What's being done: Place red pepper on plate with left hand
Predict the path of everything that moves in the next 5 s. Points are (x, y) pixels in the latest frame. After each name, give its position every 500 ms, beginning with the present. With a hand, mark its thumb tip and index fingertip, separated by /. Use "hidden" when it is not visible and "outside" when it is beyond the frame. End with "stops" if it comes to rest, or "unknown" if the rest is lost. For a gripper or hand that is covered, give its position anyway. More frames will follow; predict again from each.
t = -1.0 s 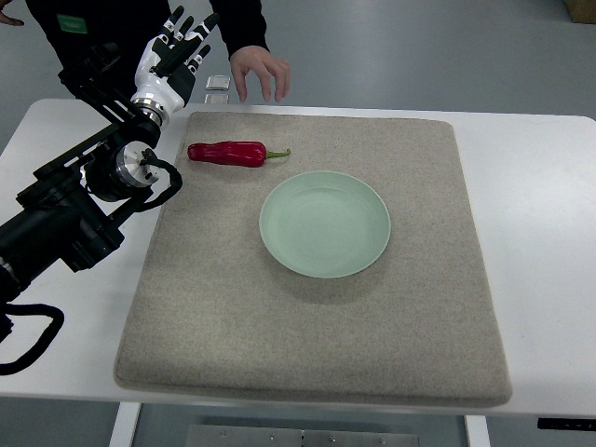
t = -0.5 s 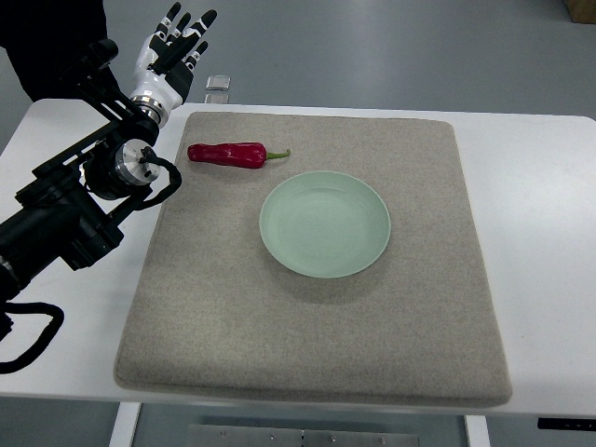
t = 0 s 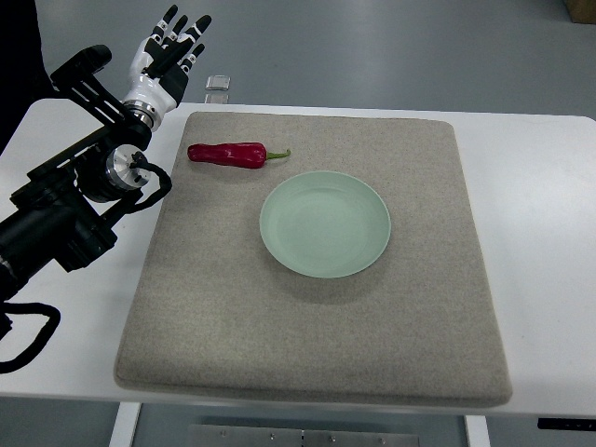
five-fingered robot hand: (208, 18)/(175, 7) (226, 40)/(190, 17) (244, 85)/(217, 25) (243, 118)/(231, 51) (237, 148)/(242, 81) (233, 171)/(252, 107) (236, 172)/(254, 118) (239, 173)/(256, 130) (242, 173)/(257, 140) (243, 169)/(257, 143) (244, 167)/(257, 143)

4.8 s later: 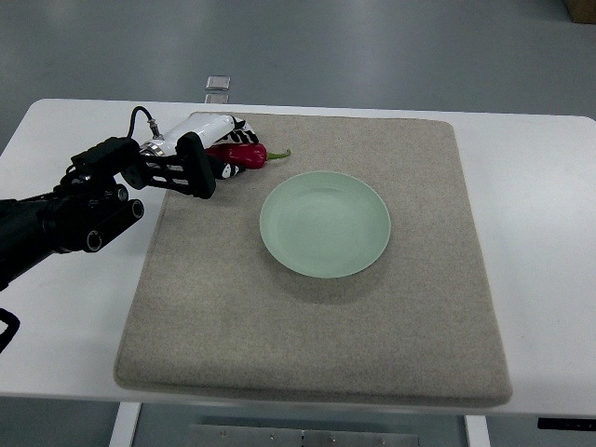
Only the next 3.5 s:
red pepper: (234, 155) (236, 154) (281, 137) (303, 159) (320, 189) (333, 213) stops
five-fingered robot hand: (244, 168)/(257, 143) (246, 166)/(258, 143) (289, 151)/(303, 125) (308, 173)/(325, 148) (322, 203)/(342, 179) (323, 211)/(338, 186) (279, 137)/(262, 103) (236, 64)/(187, 23)

